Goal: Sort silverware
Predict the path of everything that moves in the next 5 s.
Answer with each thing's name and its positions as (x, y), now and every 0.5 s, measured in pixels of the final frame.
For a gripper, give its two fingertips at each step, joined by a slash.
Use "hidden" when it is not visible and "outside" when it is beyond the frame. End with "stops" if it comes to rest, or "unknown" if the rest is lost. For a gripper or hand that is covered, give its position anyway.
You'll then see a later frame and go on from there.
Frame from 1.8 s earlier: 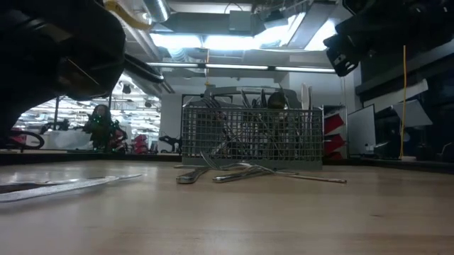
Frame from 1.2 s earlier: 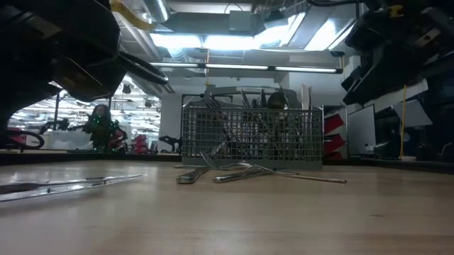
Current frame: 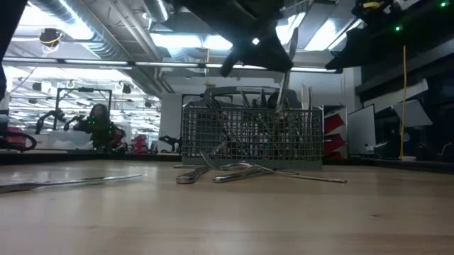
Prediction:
silver table knife: (287, 69) (291, 52) (299, 89) (304, 113) (308, 119) (308, 119) (308, 119) hidden hidden hidden hidden
robot's left gripper: (287, 70)/(290, 68) (291, 45)/(292, 44) (299, 84)/(302, 83) (298, 93)/(305, 91) (300, 81)/(309, 78) (262, 85)/(269, 82) (207, 101)/(212, 97) (188, 123)/(191, 118) (186, 122)/(187, 117) (186, 123)/(187, 119) (184, 125)/(184, 122)
robot's right gripper: (330, 66)/(334, 65) (333, 68)/(338, 66) (328, 74)/(331, 73) (327, 75)/(331, 74) (321, 70)/(323, 74) (312, 87)/(313, 93) (290, 107)/(291, 116) (277, 116)/(279, 123) (265, 156)/(270, 157) (272, 173)/(278, 172) (272, 180)/(274, 179)

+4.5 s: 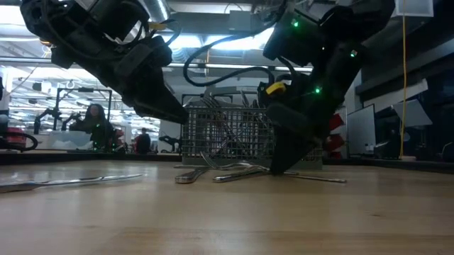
silver fork: (292, 174) (295, 174) (296, 174) (288, 159) (258, 112) (236, 78) (226, 81) (221, 89) (222, 94) (223, 101) (223, 115)
robot's left gripper: (186, 123)/(187, 119) (184, 125)/(184, 122) (184, 126)/(184, 122) (184, 126)/(184, 122) (181, 96)/(181, 90) (160, 82)/(158, 74) stops
robot's right gripper: (272, 173)/(278, 172) (272, 180)/(274, 179) (272, 181)/(273, 181) (267, 157)/(267, 157) (237, 98)/(237, 98) (224, 51)/(224, 51) (219, 56)/(219, 56) (214, 73)/(215, 73) (215, 78)/(217, 78) (218, 84)/(220, 84) (218, 88)/(220, 87)

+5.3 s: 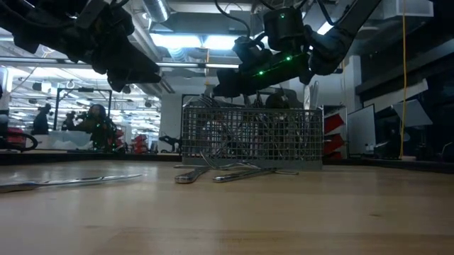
robot's left gripper: (160, 80)/(158, 71) (159, 73)/(157, 63) (133, 5)/outside (25, 72)/(8, 33) outside outside outside (32, 168)/(33, 154) (24, 172)/(25, 162) (17, 190)/(18, 183) (9, 198)/(13, 192)
robot's right gripper: (216, 87)/(222, 86) (221, 51)/(228, 51) (218, 16)/(222, 17) outside outside outside/(318, 18) stops

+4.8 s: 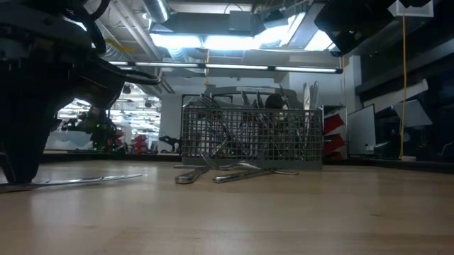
silver table knife: (60, 182) (60, 182) (60, 182) (60, 182) (46, 181) (38, 180) (38, 180) (47, 181) (48, 165) (149, 128) (257, 61)
robot's left gripper: (16, 197)/(19, 191) outside/(7, 194) outside (3, 184)/(11, 177) (16, 185)/(22, 186) (4, 199)/(8, 206) (12, 199)/(17, 205) (19, 199)/(20, 200) (70, 167)/(71, 167) (172, 125)/(175, 122) (267, 50)/(270, 46)
robot's right gripper: outside/(319, 20) outside/(319, 20) outside/(319, 20) outside/(319, 20) outside/(319, 20) outside/(326, 18) outside/(328, 20) outside/(358, 16) (361, 30)/(350, 39) (353, 38)/(344, 44) (366, 62)/(359, 64)

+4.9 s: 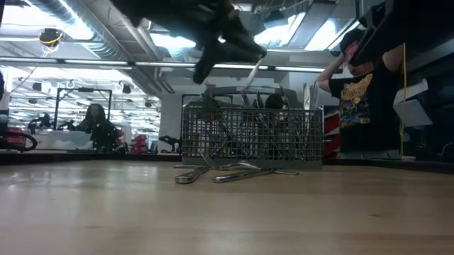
silver table knife: (255, 69) (264, 30) (289, 37) (303, 70) (310, 90) (316, 107) stops
robot's left gripper: (261, 62)/(263, 58) (264, 21)/(265, 17) (289, 23)/(291, 21) (306, 74)/(309, 73) (307, 89)/(310, 88) (307, 82)/(315, 79) (265, 50)/(270, 46) (182, 66)/(183, 58) (152, 95)/(152, 85) (159, 89)/(159, 79) (173, 113)/(174, 106)
robot's right gripper: (362, 59)/(355, 61) (367, 62)/(360, 65) (362, 56)/(356, 59) (362, 55)/(355, 59) (362, 55)/(355, 59) (361, 55)/(355, 58) (349, 40)/(344, 46) (281, 56)/(284, 61) (243, 117)/(248, 120) (257, 143)/(267, 150) (261, 157)/(274, 165)

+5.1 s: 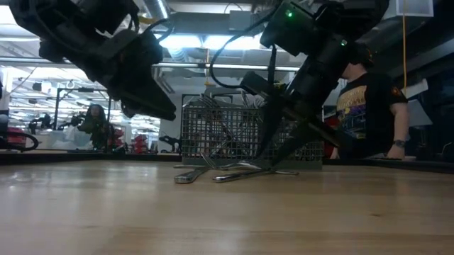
thick-handled silver utensil: (245, 175) (245, 175) (243, 175) (242, 175) (244, 175) (258, 176) (281, 177) (298, 178) (306, 176) (296, 156) (287, 140)
robot's left gripper: (173, 119)/(174, 112) (176, 116)/(174, 112) (176, 116)/(174, 112) (175, 117)/(173, 113) (175, 117)/(172, 114) (175, 117)/(172, 114) (172, 120)/(170, 117) (172, 120)/(170, 117) (174, 120)/(173, 117) (178, 123)/(178, 120) (180, 107)/(181, 103)
robot's right gripper: (257, 154)/(270, 163) (257, 162)/(271, 171) (250, 157)/(263, 166) (247, 166)/(262, 173) (258, 174)/(273, 179) (271, 179)/(278, 181) (283, 183)/(289, 184) (293, 186)/(299, 186) (288, 173)/(294, 174) (285, 166)/(290, 167) (254, 116)/(258, 118)

